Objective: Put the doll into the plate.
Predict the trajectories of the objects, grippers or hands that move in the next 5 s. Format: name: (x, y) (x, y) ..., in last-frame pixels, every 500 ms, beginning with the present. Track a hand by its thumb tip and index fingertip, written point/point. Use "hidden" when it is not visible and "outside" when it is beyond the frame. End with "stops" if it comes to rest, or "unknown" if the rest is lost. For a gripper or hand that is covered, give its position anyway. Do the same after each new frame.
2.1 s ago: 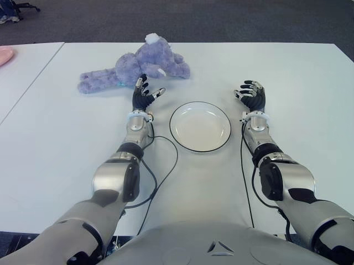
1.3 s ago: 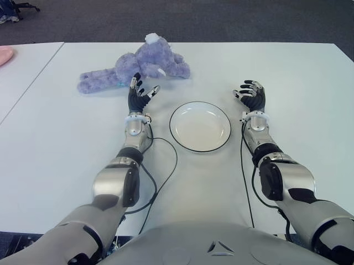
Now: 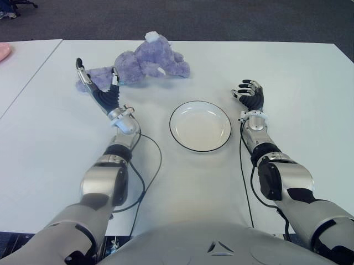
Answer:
purple plush rabbit: (139, 65) (139, 65) (139, 65) (139, 65) (139, 65) (142, 64) (150, 68) (152, 69) (152, 70) (155, 75) (158, 85)
left robot hand: (114, 68)/(79, 59) (111, 51)/(78, 31) (108, 35)/(77, 3) (107, 48)/(89, 14) (109, 75)/(102, 48) (128, 100)/(122, 77) (141, 100)/(131, 79) (144, 102)/(133, 82) (144, 104)/(134, 84) (140, 112)/(136, 91) (134, 128)/(139, 105)

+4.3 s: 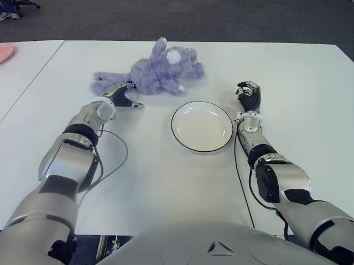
purple plush rabbit: (153, 71) (157, 81) (161, 91) (162, 102) (162, 103) (161, 104) (160, 104) (160, 104) (160, 104) (159, 108) (157, 114)
white plate with dark rim: (201, 126) (203, 128) (204, 129) (205, 129) (205, 129) (205, 129) (205, 129) (205, 129) (205, 129) (205, 133) (205, 139)
left robot hand: (142, 106)/(134, 85) (137, 121)/(138, 99) (131, 137)/(141, 113) (129, 153)/(147, 129) (136, 148)/(153, 123) (138, 100)/(146, 74) (108, 37)/(85, 12) (140, 42)/(121, 8) (181, 73)/(174, 41) (193, 97)/(194, 68) (191, 110)/(197, 80)

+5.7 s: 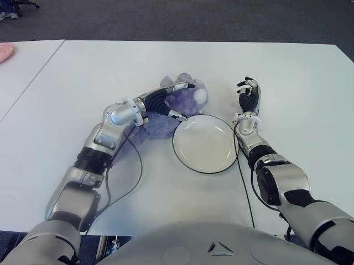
purple plush rabbit: (154, 118) (149, 117) (150, 115) (150, 114) (150, 114) (150, 114) (150, 114) (150, 114) (152, 109) (155, 102) (157, 101)
left robot hand: (186, 119)/(195, 86) (181, 118)/(184, 82) (166, 98)/(158, 61) (153, 82)/(136, 45) (149, 88)/(128, 52) (150, 105)/(130, 72) (149, 121)/(133, 90) (148, 128)/(133, 100) (147, 121)/(132, 96) (149, 114)/(136, 91) (153, 113)/(140, 93)

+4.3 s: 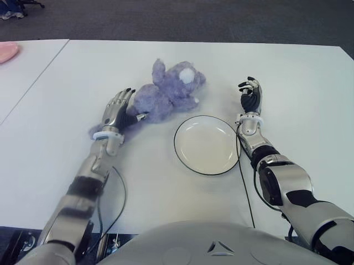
purple plush rabbit: (154, 102) (156, 101) (158, 100) (160, 100) (163, 100) (163, 99) (156, 92) (153, 78) (152, 68) (154, 64) (160, 66)
left robot hand: (148, 115)/(134, 91) (152, 114)/(138, 92) (156, 113)/(142, 94) (159, 112)/(145, 96) (159, 114)/(146, 99) (157, 113)/(146, 100) (153, 106)/(139, 95) (149, 96)/(133, 85) (148, 91)/(131, 78) (150, 89)/(132, 76) (153, 93)/(136, 77)
right robot hand: (243, 91)/(238, 86) (244, 90)/(240, 85) (246, 90)/(242, 85) (247, 90)/(244, 84) (248, 90)/(245, 84) stops

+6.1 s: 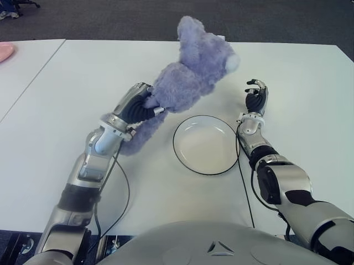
purple plush rabbit: (179, 84) (189, 93) (195, 101) (199, 109) (198, 115) (197, 119) (195, 124) (196, 130) (197, 136) (198, 142) (195, 150)
left robot hand: (165, 109)/(152, 88) (172, 116)/(161, 94) (178, 123)/(168, 101) (181, 130)/(173, 107) (180, 134)/(172, 111) (178, 138)/(170, 115) (176, 141)/(169, 119) (170, 144)/(171, 124) (163, 146)/(174, 130) (154, 144)/(177, 132) (138, 114)/(174, 106)

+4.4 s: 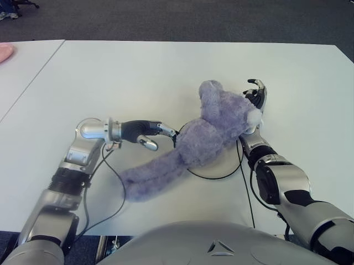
purple plush rabbit: (199, 141) (195, 149) stops
left robot hand: (157, 148)/(178, 135) (140, 118)/(174, 109) (108, 73)/(142, 63) (73, 36)/(109, 27) (91, 39)/(113, 31) (142, 63)/(139, 56) (153, 82)/(144, 71) (152, 86)/(138, 74) (148, 86)/(132, 75) (149, 87)/(133, 76) (150, 88)/(135, 77)
right robot hand: (248, 92)/(248, 81) (247, 92)/(247, 81) (246, 91)/(247, 80) (246, 91)/(246, 80) (246, 90)/(246, 80) (244, 90)/(244, 79) (243, 91)/(244, 79) (241, 91)/(243, 79) (237, 92)/(240, 81) (232, 92)/(241, 81) (229, 94)/(241, 81)

